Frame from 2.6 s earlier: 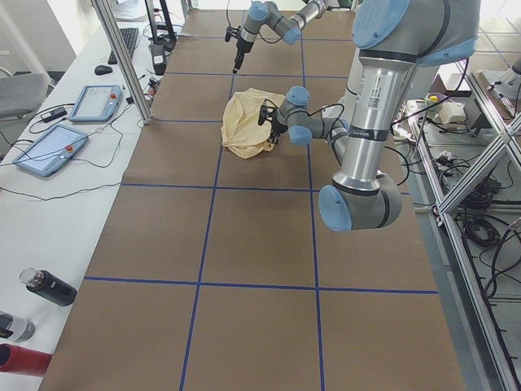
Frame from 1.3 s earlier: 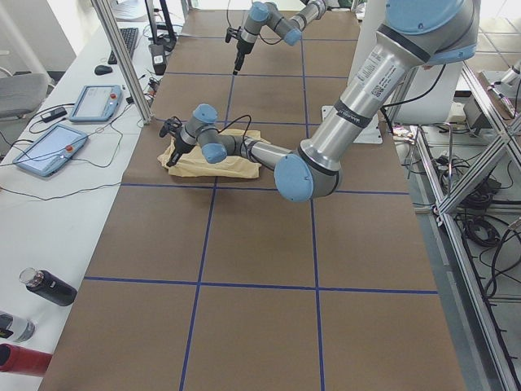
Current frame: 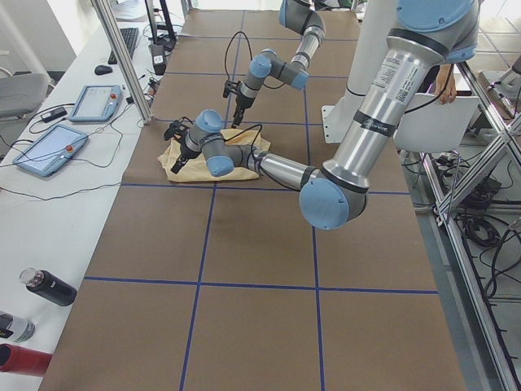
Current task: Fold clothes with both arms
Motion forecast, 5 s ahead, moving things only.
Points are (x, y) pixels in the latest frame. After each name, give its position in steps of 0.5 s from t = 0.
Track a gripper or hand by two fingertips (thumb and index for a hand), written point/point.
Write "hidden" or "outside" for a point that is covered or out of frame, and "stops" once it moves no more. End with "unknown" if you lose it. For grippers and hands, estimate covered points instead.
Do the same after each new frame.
pale yellow shirt: (214, 156) (214, 156) (214, 156) (214, 156) (214, 156) (215, 156) (220, 150) (226, 145) (236, 137) (244, 131) (245, 129)
hand on the left: (437, 96)/(442, 103) (438, 133)/(444, 139) (440, 170)/(445, 174) (434, 176)/(440, 180) (429, 182)/(435, 186) (426, 181)/(433, 186) (441, 144)/(446, 149) (456, 106)/(460, 112) outside outside outside
robot's right gripper: (234, 129)/(235, 118) (240, 133)/(239, 126) (242, 136)/(241, 129) (243, 136)/(242, 130) (243, 134)/(243, 134) (241, 130)/(241, 130) (249, 119)/(249, 119) (254, 117)/(254, 117) (268, 107)/(268, 107) (282, 99)/(282, 99) (282, 103)/(282, 103)

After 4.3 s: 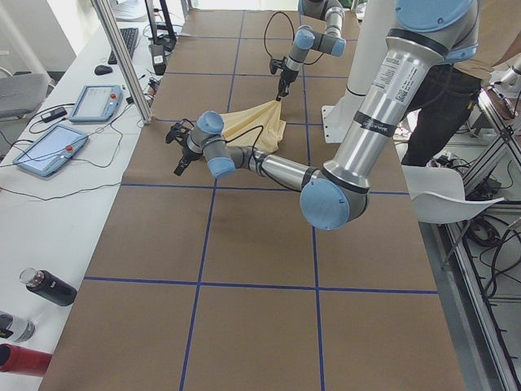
hand on the left: outside outside outside outside outside (432, 145)/(439, 141) (431, 146)/(437, 142) (429, 147)/(436, 144) (427, 148)/(434, 145) (425, 147)/(429, 141) (422, 144)/(425, 136)
robot's left gripper: (177, 173)/(188, 158) (178, 173)/(188, 157) (179, 172)/(189, 156) (212, 158)/(219, 140) (255, 148)/(257, 131) (277, 148)/(276, 134) (280, 148)/(280, 136) (280, 144)/(280, 141) stops
robot's right gripper: (278, 101)/(278, 101) (284, 100)/(284, 100) (273, 106)/(273, 106) (260, 102)/(260, 95) (258, 95)/(258, 85) (257, 94)/(257, 83) (257, 93)/(257, 83) (258, 95)/(258, 84) (269, 104)/(272, 95) (273, 115)/(278, 107) (271, 121)/(276, 114)

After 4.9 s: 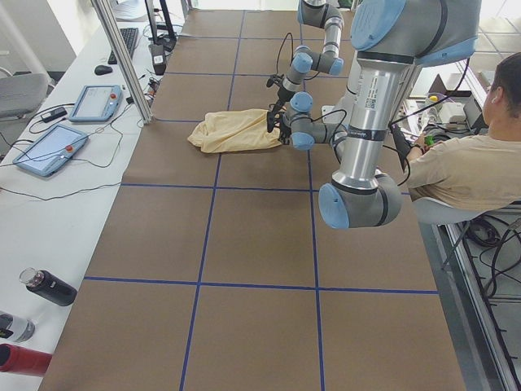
pale yellow shirt: (243, 131) (243, 131) (243, 131) (243, 130) (248, 126) (256, 122) (264, 117) (257, 119) (251, 122) stops
hand on the left: (422, 146)/(425, 138) (422, 138)/(424, 131) (421, 130)/(423, 123) (412, 123)/(410, 115) (408, 121)/(403, 114) (409, 124)/(404, 117) (409, 126)/(405, 121) (422, 133)/(422, 128) (434, 140)/(439, 135) outside outside
hand on the right: outside outside outside outside outside outside outside outside outside (462, 136)/(455, 135) (449, 138)/(442, 137)
robot's left gripper: (280, 140)/(280, 139) (280, 140)/(280, 140) (280, 140)/(280, 140) (280, 139)/(280, 139) (282, 122)/(282, 122) (293, 102)/(293, 102) (290, 105)/(290, 104) (266, 112)/(266, 111) (245, 123)/(245, 123) (232, 130)/(232, 124) (220, 136)/(225, 120)
robot's right gripper: (271, 119)/(277, 113) (270, 122)/(276, 116) (273, 123)/(277, 118) (275, 120)/(276, 119) (281, 104)/(282, 104) (300, 90)/(300, 89) (285, 85)/(286, 84) (262, 91)/(262, 91) (244, 105)/(244, 104) (234, 103)/(236, 99) (231, 100)/(236, 92)

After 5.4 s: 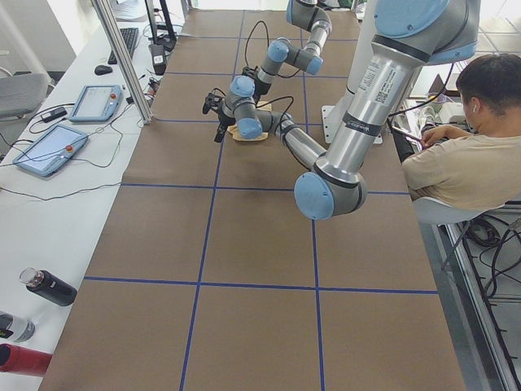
hand on the left: (427, 148)/(432, 144) (432, 145)/(438, 140) (435, 145)/(440, 139) (435, 146)/(440, 140) outside outside outside outside outside outside (444, 140)/(452, 136)
hand on the right: (430, 142)/(422, 140) (444, 139)/(438, 138) (452, 137)/(447, 133) (455, 135)/(453, 127) (456, 135)/(452, 129) (456, 135)/(450, 133) (450, 135)/(443, 132) (443, 135)/(435, 130) (441, 133)/(434, 127) (444, 131)/(437, 123) (446, 129)/(440, 119)
robot's left gripper: (217, 141)/(223, 125) (216, 141)/(223, 125) (218, 142)/(225, 126) (219, 142)/(226, 126) (222, 141)/(229, 125) (223, 150)/(233, 135) (196, 188)/(215, 175) (190, 260)/(210, 238) (205, 298)/(221, 270) (212, 296)/(227, 268) (221, 302)/(231, 271)
robot's right gripper: (248, 116)/(251, 107) (253, 122)/(254, 118) (234, 121)/(235, 120) (219, 117)/(220, 115) (214, 108)/(219, 100) (230, 65)/(232, 55) (241, 27)/(238, 18) (259, 7)/outside (270, 9)/(270, 1) (264, 8)/(263, 0) (266, 7)/outside

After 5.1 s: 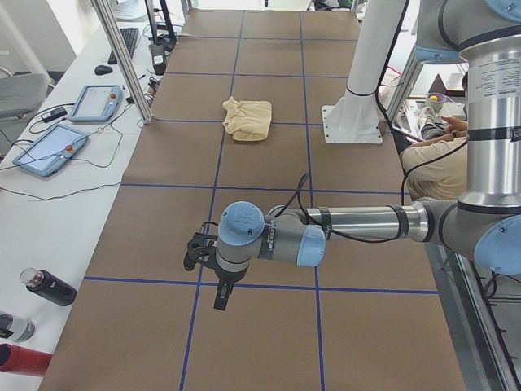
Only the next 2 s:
hand on the left: (444, 140)/(452, 136) (448, 137)/(455, 133) (451, 134)/(459, 129) (449, 131)/(453, 125) (440, 128)/(436, 120)
hand on the right: (447, 129)/(441, 118) (453, 128)/(448, 119) (458, 128)/(455, 119) (459, 130)/(455, 123) (452, 135)/(447, 130)

